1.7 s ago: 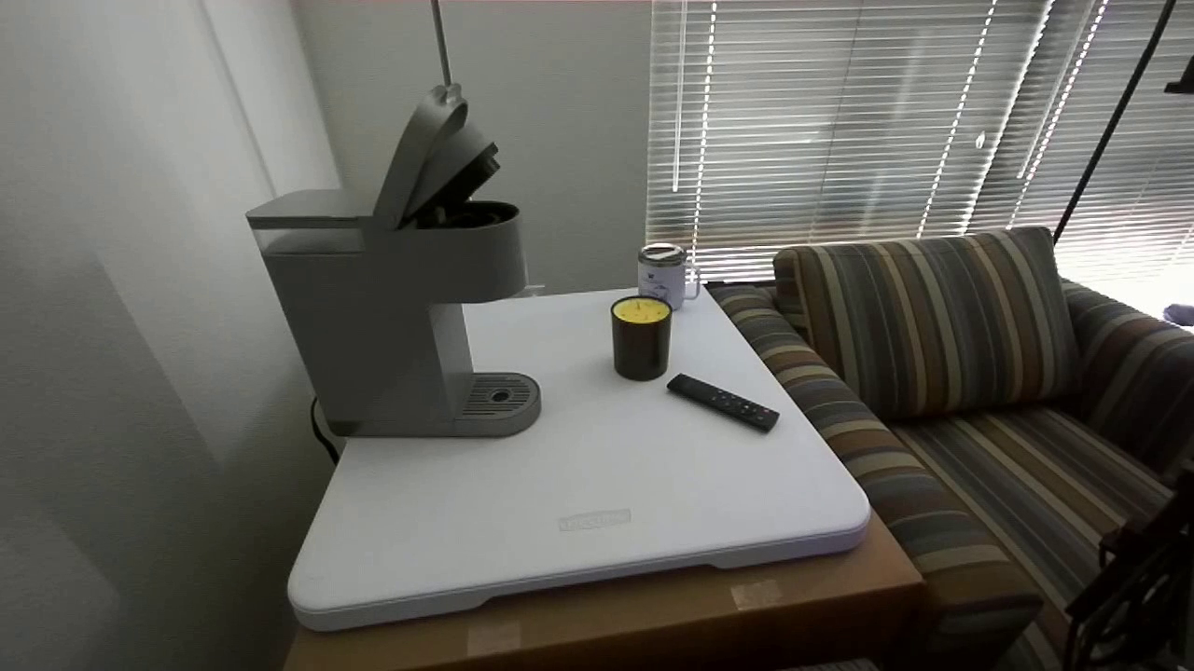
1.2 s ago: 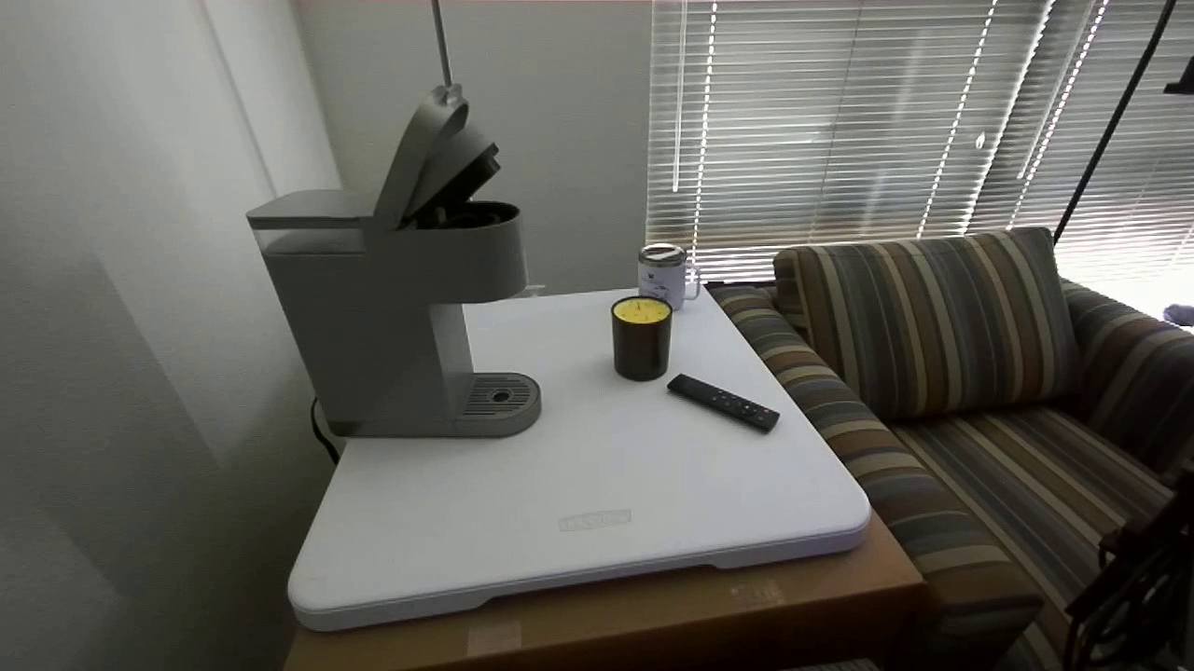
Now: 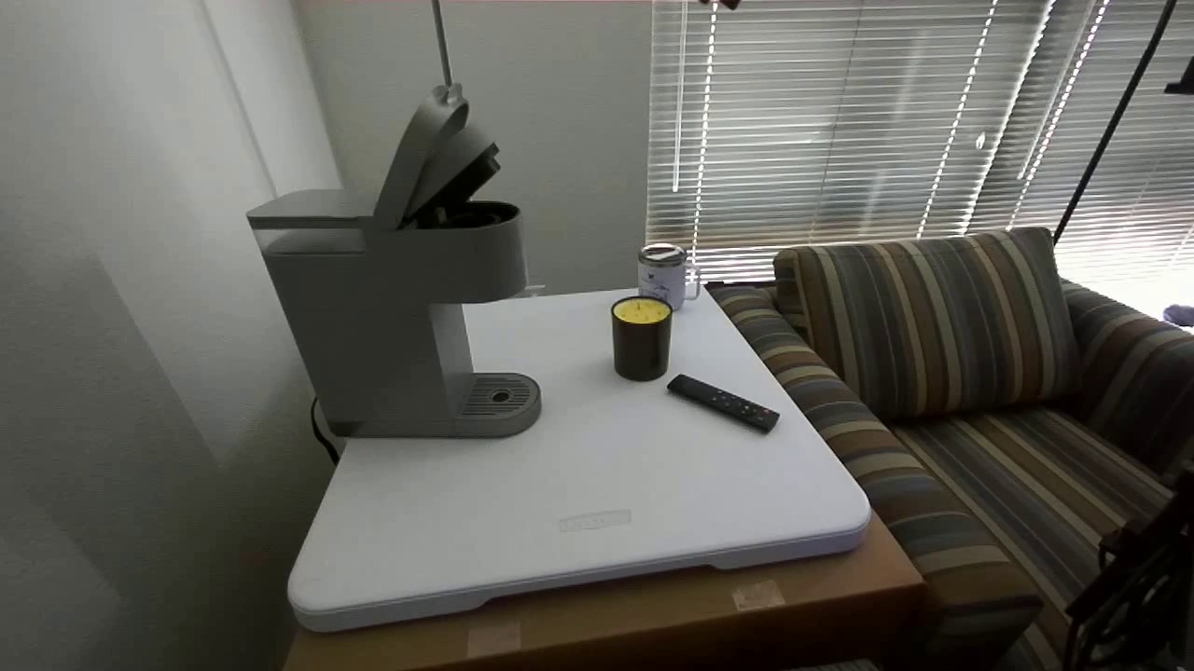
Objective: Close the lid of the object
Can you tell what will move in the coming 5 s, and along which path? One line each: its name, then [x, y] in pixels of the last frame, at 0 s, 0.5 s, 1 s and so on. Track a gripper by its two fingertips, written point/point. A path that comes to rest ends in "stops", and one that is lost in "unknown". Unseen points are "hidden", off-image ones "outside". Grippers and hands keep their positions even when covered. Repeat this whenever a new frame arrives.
gray coffee maker lid: [435, 158] [435, 158] [435, 158] [435, 158] [435, 158] [435, 158] [435, 158] [435, 158] [436, 158] [444, 171] [450, 182]
gripper: [726, 1]/outside outside outside [497, 12]/outside [472, 30]/[425, 9] [460, 30]/[411, 9] [428, 43]/[399, 34] [401, 65]/[399, 65] [428, 88]/[427, 88] [455, 105]/[455, 105] [491, 131]/[491, 131]

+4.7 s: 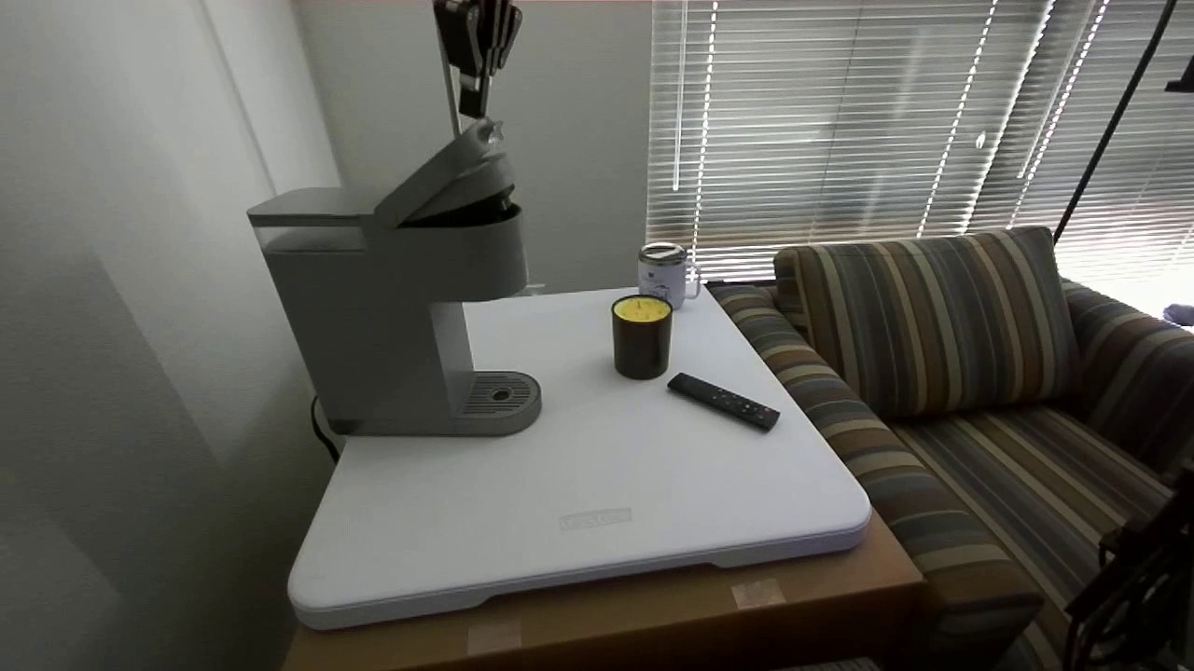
gray coffee maker lid: [448, 177] [452, 187] [453, 190] [453, 190] [453, 190] [454, 193] [455, 196] stops
gripper: [472, 115]/[471, 115] [504, 145]/[504, 145] [513, 149]/[513, 150] [504, 119]/[504, 120] [500, 142]/[500, 142] [501, 145]/[501, 145] [509, 158]/[509, 158] [517, 189]/[517, 190] [516, 188]/[516, 188] [503, 171]/[503, 171] [495, 130]/[494, 130]

